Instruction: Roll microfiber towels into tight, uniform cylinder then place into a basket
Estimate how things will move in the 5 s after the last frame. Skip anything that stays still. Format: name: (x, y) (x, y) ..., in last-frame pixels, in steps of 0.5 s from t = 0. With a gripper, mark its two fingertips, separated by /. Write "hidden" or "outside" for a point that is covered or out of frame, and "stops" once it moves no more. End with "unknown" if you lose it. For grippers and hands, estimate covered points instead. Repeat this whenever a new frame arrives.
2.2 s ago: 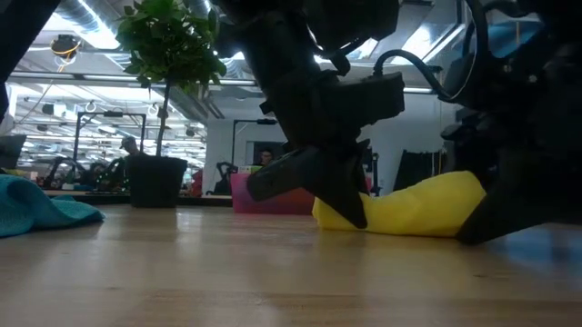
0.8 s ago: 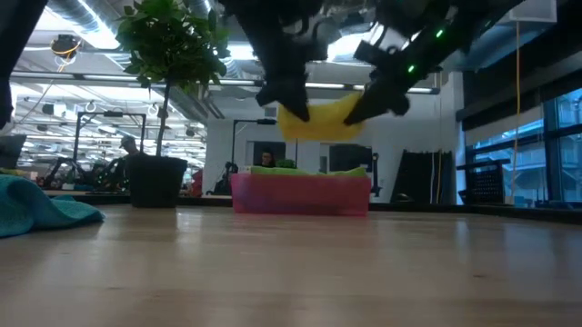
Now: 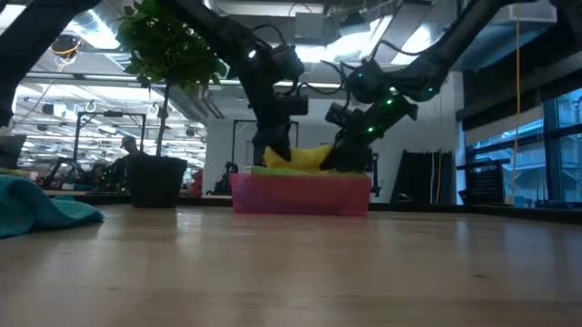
yellow towel: (301, 161) (294, 178) (291, 185) stops
left gripper: (288, 161)/(283, 156) (278, 177)/(270, 174) (272, 182)/(263, 180) (272, 181)/(259, 178) (267, 160)/(258, 155) (260, 74)/(251, 67) (242, 27)/(235, 18) (232, 50)/(231, 40) (217, 75)/(222, 63) (173, 49)/(179, 35) (130, 22)/(136, 7)
right gripper: (321, 168)/(326, 163) (320, 182)/(326, 179) (333, 185)/(331, 179) (341, 184)/(329, 164) (342, 182)/(327, 156) (343, 137)/(343, 126) (348, 106)/(348, 99) (334, 106)/(334, 99) (321, 109)/(323, 99) (337, 92)/(342, 69) (353, 76)/(361, 40)

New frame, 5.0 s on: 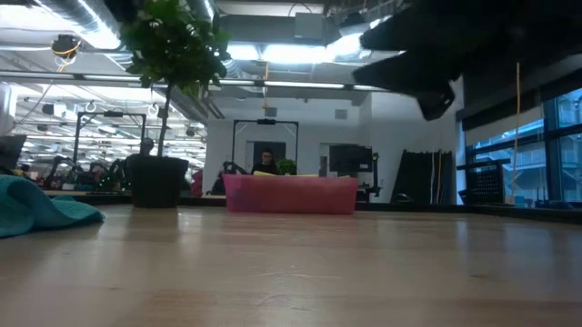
teal towel: (33, 209) (33, 209) (33, 209) (33, 209) (33, 209) (34, 208) (38, 204) (42, 200) (54, 149) (66, 130) (63, 155)
left gripper: (130, 22)/(136, 7) outside (141, 62)/(136, 44) (7, 177)/(14, 156) outside outside outside (25, 174)/(33, 167) (47, 118)/(55, 111) outside outside
right gripper: (353, 76)/(361, 40) (365, 60)/(376, 13) (337, 82)/(346, 33) (333, 70)/(345, 29) (332, 71)/(343, 31) (331, 73)/(342, 33) (331, 74)/(342, 33) (331, 74)/(342, 33) (305, 56)/(318, 26) (228, 47)/(244, 29) (182, 121)/(186, 97)

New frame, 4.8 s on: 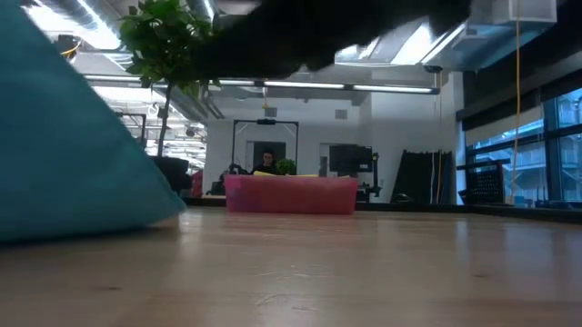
teal towel: (64, 150) (62, 163) (62, 166) (62, 167) (75, 157) (145, 118) (232, 97) (252, 108) (267, 104) (276, 126) (283, 144)
left gripper: outside outside outside outside outside outside outside outside outside (145, 29)/(145, 21) (61, 23)/(61, 16)
right gripper: (173, 73)/(186, 51) (196, 195)/(186, 166) (187, 212)/(171, 189) (170, 226)/(164, 198) (172, 215)/(173, 205) outside outside (397, 2)/(400, 0) (389, 19)/(390, 13) (424, 40)/(425, 31) (524, 72)/(526, 60)

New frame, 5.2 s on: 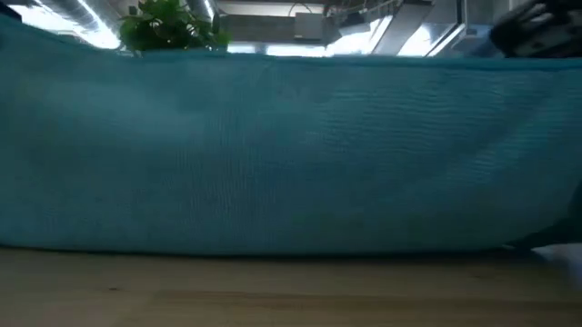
teal towel: (286, 150) (265, 180) (259, 213) (259, 221) stops
left gripper: (18, 20)/(18, 14) (70, 120)/(71, 112) (100, 188)/(101, 180) (121, 166)/(121, 159) (124, 96)/(126, 88) (82, 180)/(77, 172) (72, 199)/(69, 191) (70, 191)/(72, 182) (73, 176)/(78, 167) (80, 154)/(87, 144) (77, 154)/(84, 144)
right gripper: (568, 86)/(571, 73) (457, 151)/(454, 142) (422, 193)/(417, 186) (431, 184)/(425, 178) (464, 162)/(456, 156) (483, 186)/(477, 178) (490, 208)/(483, 199) (495, 227)/(488, 217) (488, 233)/(479, 223) (466, 221)/(456, 211) (466, 218)/(456, 209)

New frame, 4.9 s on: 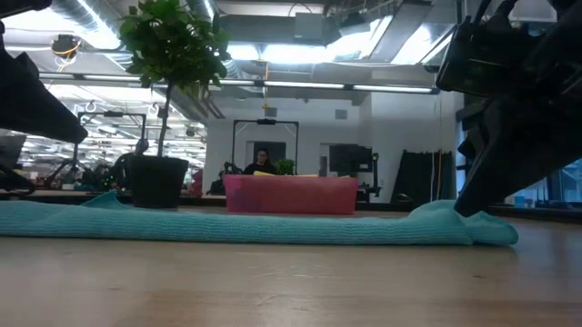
left gripper: (80, 143)/(87, 134) (64, 197)/(69, 188) (53, 208)/(60, 198) (42, 218)/(52, 208) (31, 229)/(43, 218) (23, 229)/(37, 217) (22, 229)/(36, 217) (18, 206)/(35, 189) (11, 168)/(34, 142) (81, 50)/(89, 41) (95, 29)/(101, 22)
right gripper: (464, 216)/(455, 207) (473, 226)/(463, 217) (477, 233)/(466, 225) (480, 241)/(470, 233) (484, 248)/(473, 241) (465, 198)/(455, 191) (469, 210)/(457, 204) (491, 242)/(478, 235) (500, 242)/(488, 235) (507, 244)/(494, 237) (523, 244)/(509, 237)

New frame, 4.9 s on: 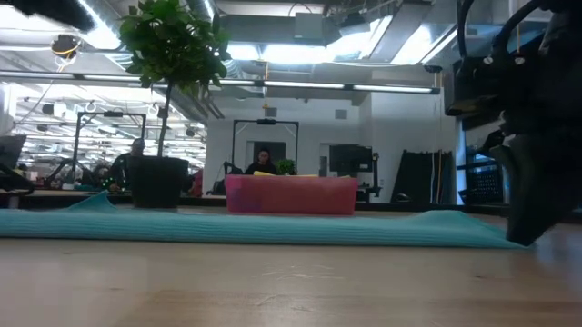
teal towel: (261, 227) (266, 227) (280, 227) (280, 227) (281, 227) (287, 228) (296, 228) stops
left gripper: (87, 31)/(94, 24) (124, 23)/(130, 15) (122, 34)/(126, 26) (131, 134)/(135, 127) (117, 199)/(125, 190) (111, 149)/(121, 141) (121, 106)/(129, 97) outside outside outside outside
right gripper: (522, 245)/(507, 238) (528, 239)/(515, 231) (530, 195)/(521, 188) (505, 188)/(497, 181) (495, 218)/(488, 211) (460, 219)/(450, 213) (436, 178)/(430, 170) (321, 18)/(326, 4) (301, 39)/(302, 8) (267, 75)/(261, 41) (225, 120)/(207, 95)

